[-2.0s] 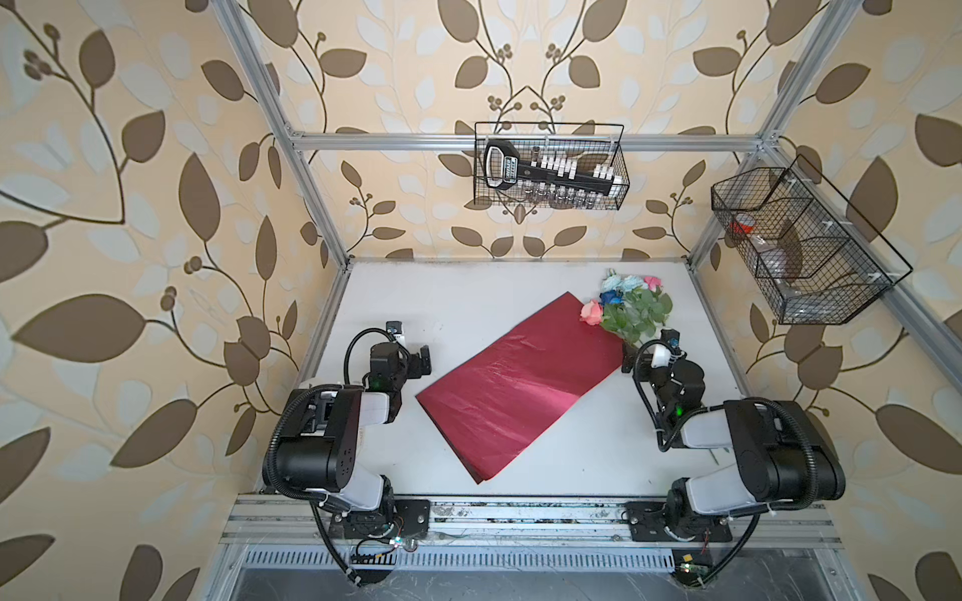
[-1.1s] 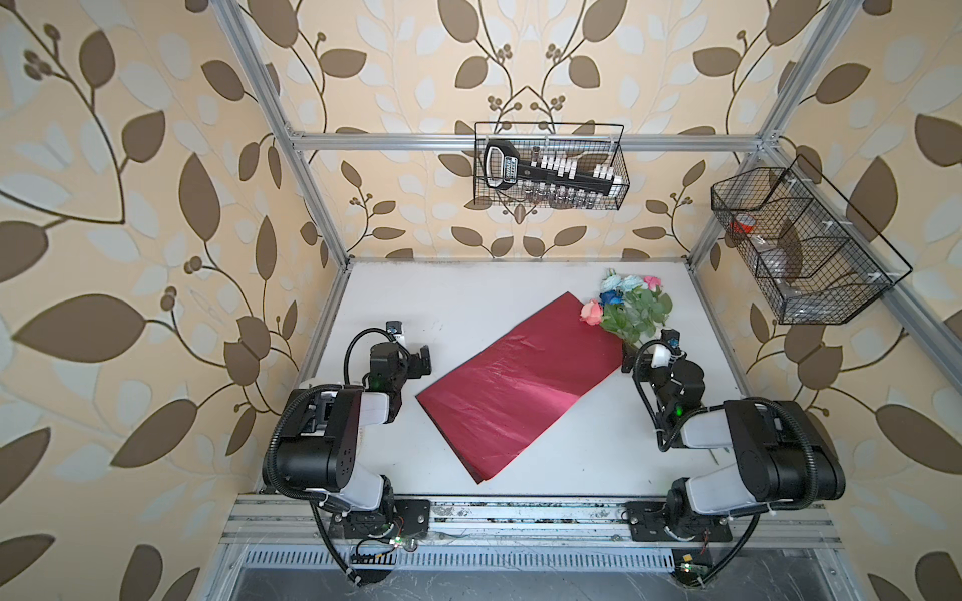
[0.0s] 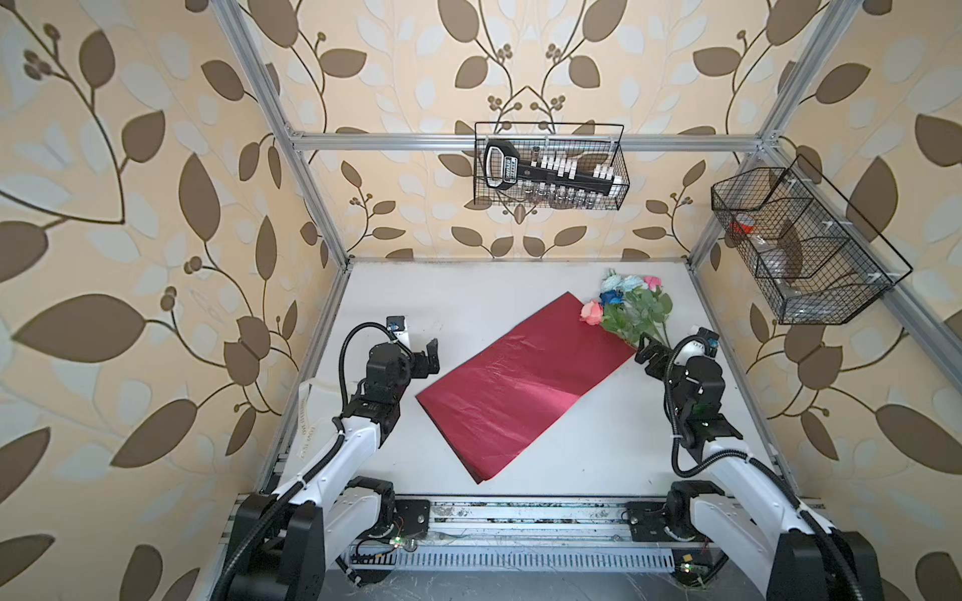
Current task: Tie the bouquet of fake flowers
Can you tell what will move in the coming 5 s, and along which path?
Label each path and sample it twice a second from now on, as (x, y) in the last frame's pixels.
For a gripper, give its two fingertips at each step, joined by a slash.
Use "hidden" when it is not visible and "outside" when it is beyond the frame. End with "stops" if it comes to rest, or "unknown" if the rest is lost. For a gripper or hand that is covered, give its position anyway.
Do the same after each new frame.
dark red wrapping paper: (523, 382) (523, 382) (523, 382) (520, 378) (520, 376) (519, 374) (514, 371) (508, 365) stops
robot's left gripper: (399, 342)/(435, 342) (414, 358)/(449, 353) (415, 360)/(448, 353) (417, 366)/(450, 359) (419, 391)/(450, 377) (432, 428)/(456, 412) (452, 394)/(476, 393) (505, 385)/(531, 418) (499, 365)/(516, 383) (500, 347)/(501, 347) (511, 361)/(535, 394)
robot's right gripper: (643, 335)/(674, 350) (592, 373)/(613, 386) (575, 382)/(589, 392) (567, 387)/(577, 396) (563, 386)/(573, 396) (561, 394)/(563, 396) (554, 361)/(554, 362) (550, 348)/(551, 349) (550, 351)/(550, 351) (568, 340)/(576, 346) (583, 343)/(594, 350)

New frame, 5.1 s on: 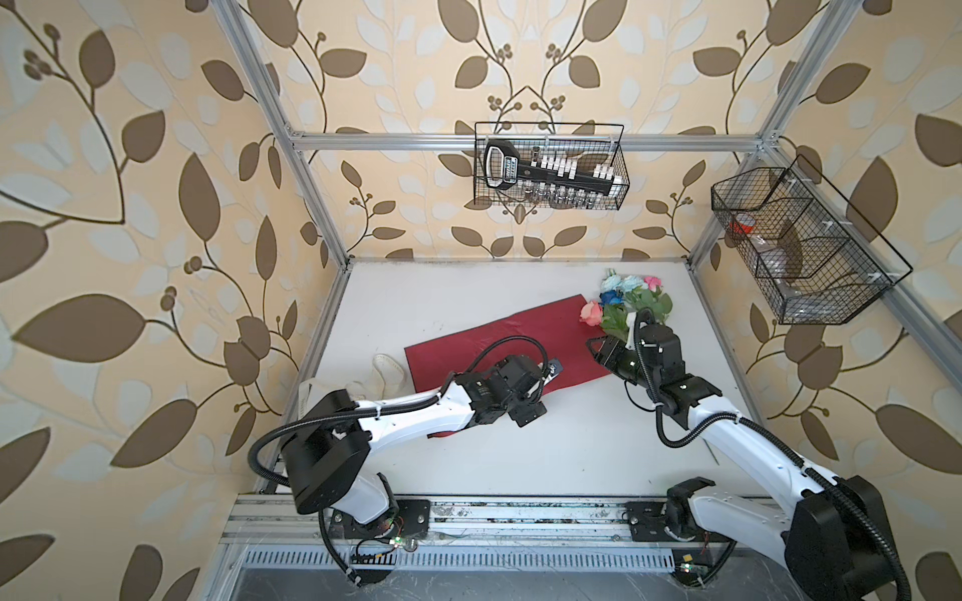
dark red wrapping paper: (510, 362) (509, 360) (507, 353) (508, 355) (512, 374) (498, 380) (471, 377) (472, 370) (471, 364) (469, 359) (468, 357)
cream ribbon: (344, 401) (344, 401) (344, 401) (344, 401) (344, 401) (337, 407) (325, 416) stops
robot's left gripper: (517, 368)/(538, 403) (533, 370)/(548, 405) (542, 361)/(547, 372) (546, 351)/(546, 352) (545, 322)/(546, 323) (508, 285)/(508, 285) (471, 278)/(472, 278) (473, 267)/(474, 267) (464, 261)/(464, 261) (448, 272)/(448, 271) (430, 278)/(430, 277)
robot's right gripper: (588, 342)/(600, 351) (607, 342)/(628, 360) (608, 343)/(629, 360) (607, 349)/(627, 363) (612, 348)/(634, 359) (603, 354)/(622, 363) (562, 373)/(578, 377) (519, 382)/(533, 382) (560, 356)/(573, 360) (583, 344)/(597, 350) (544, 364)/(561, 365)

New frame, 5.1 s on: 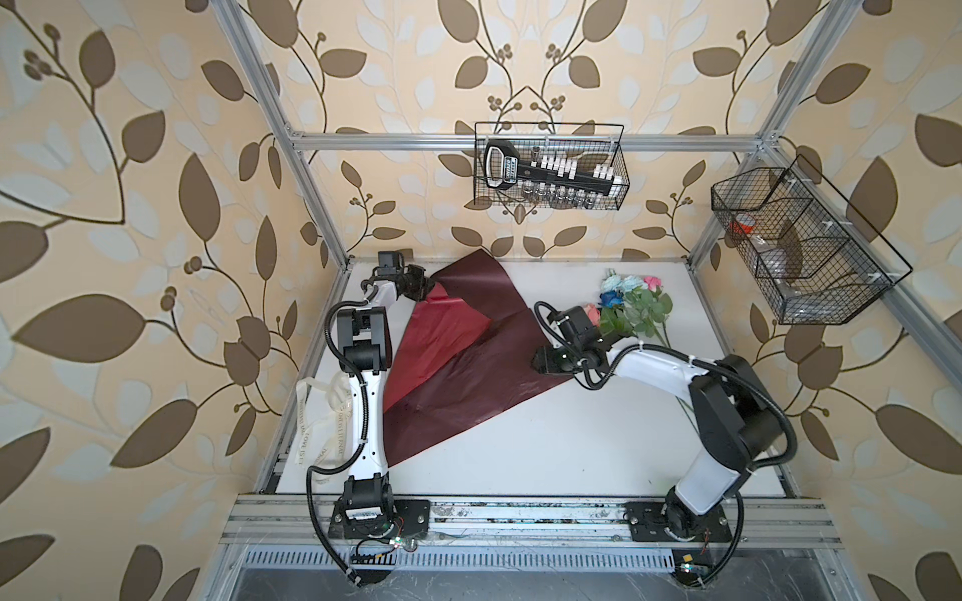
dark red wrapping paper: (467, 356) (487, 364) (511, 365) (534, 362) (532, 362) (524, 362) (515, 368) stops
robot's left gripper: (440, 280)/(440, 280) (456, 284)/(460, 264) (444, 288)/(475, 289) (494, 359)/(518, 390) (469, 373)/(484, 391) (438, 378)/(440, 378) (413, 418)/(443, 400) (384, 391)/(423, 371) (422, 375)/(459, 364) (429, 380)/(451, 371) (437, 363)/(455, 355)
robot's right gripper: (532, 364)/(549, 364) (521, 358)/(538, 358) (555, 340)/(571, 343) (558, 339)/(574, 341) (559, 338)/(575, 341) (564, 337)/(579, 341) (569, 343)/(585, 346) (571, 347)/(588, 352) (619, 337)/(640, 342) (629, 357)/(649, 359) (627, 351)/(646, 352)

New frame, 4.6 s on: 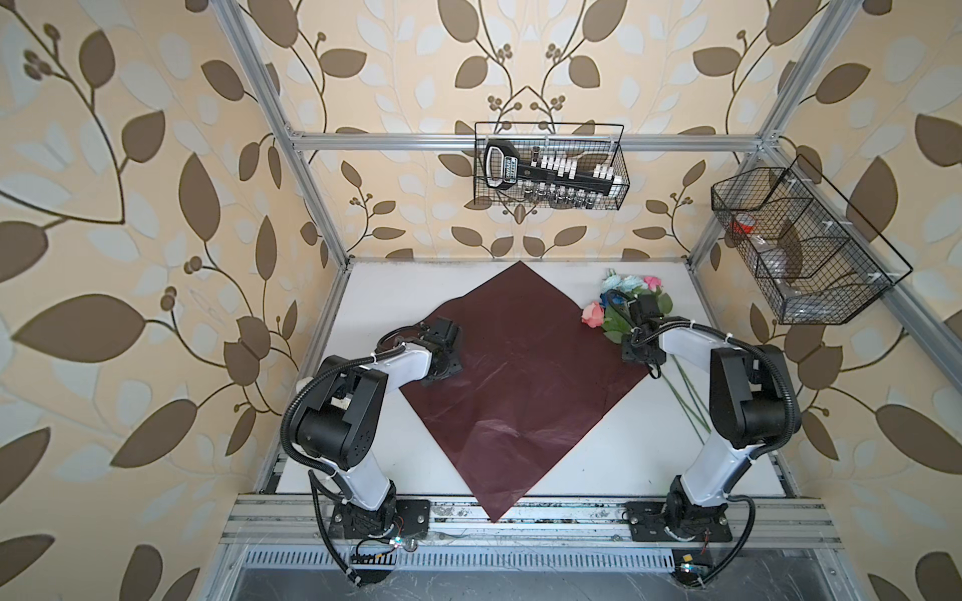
peach fake rose: (631, 347) (632, 345) (634, 342) (632, 330) (600, 315) (551, 301) (527, 295) (523, 304) stops
robot's left gripper: (433, 373)/(453, 365) (437, 364)/(455, 356) (436, 367)/(455, 359) (434, 370)/(454, 361) (430, 367)/(462, 353) (432, 363)/(464, 348) (436, 375)/(468, 360) stops
robot's right gripper: (628, 355)/(647, 357) (627, 347)/(645, 347) (629, 340)/(634, 340) (631, 323)/(632, 323) (599, 302)/(599, 302) (544, 291)/(544, 292) (525, 281)/(525, 281) (523, 292)/(523, 292) (523, 289)/(525, 294) (547, 275)/(556, 285) (622, 316)/(640, 320)

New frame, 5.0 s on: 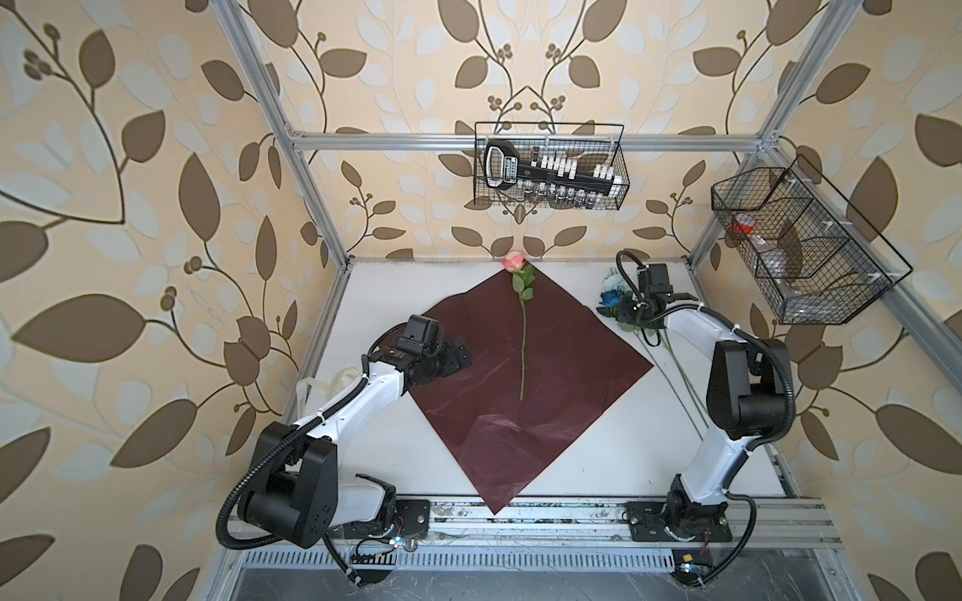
dark blue fake rose: (639, 335) (639, 335) (633, 343) (588, 325) (543, 308) (521, 301) stops
robot's right gripper: (618, 312)/(636, 316) (626, 330)/(643, 331) (632, 322)/(632, 322) (605, 285)/(605, 285) (540, 280)/(540, 280) (523, 275)/(523, 275) (522, 275)/(535, 279) (590, 278)/(608, 283) (670, 326)/(692, 335) (663, 330)/(680, 336) (659, 330)/(669, 334)

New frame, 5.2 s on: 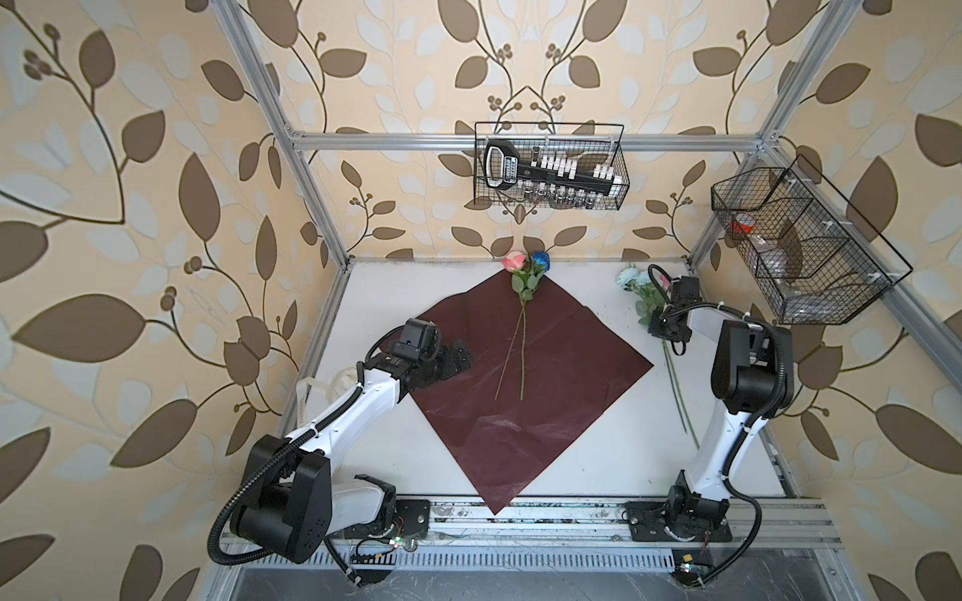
pale blue fake flower sprig: (658, 332) (655, 327) (655, 316) (577, 290) (520, 297) stops
robot's right gripper: (654, 331)/(663, 333) (656, 330)/(658, 331) (657, 311)/(658, 312) (577, 292)/(577, 292) (521, 297)/(521, 297) (519, 295)/(519, 295) (519, 293)/(530, 297) (567, 283)/(580, 287) (664, 339)/(679, 348) (656, 320)/(670, 327) (655, 323)/(660, 325)

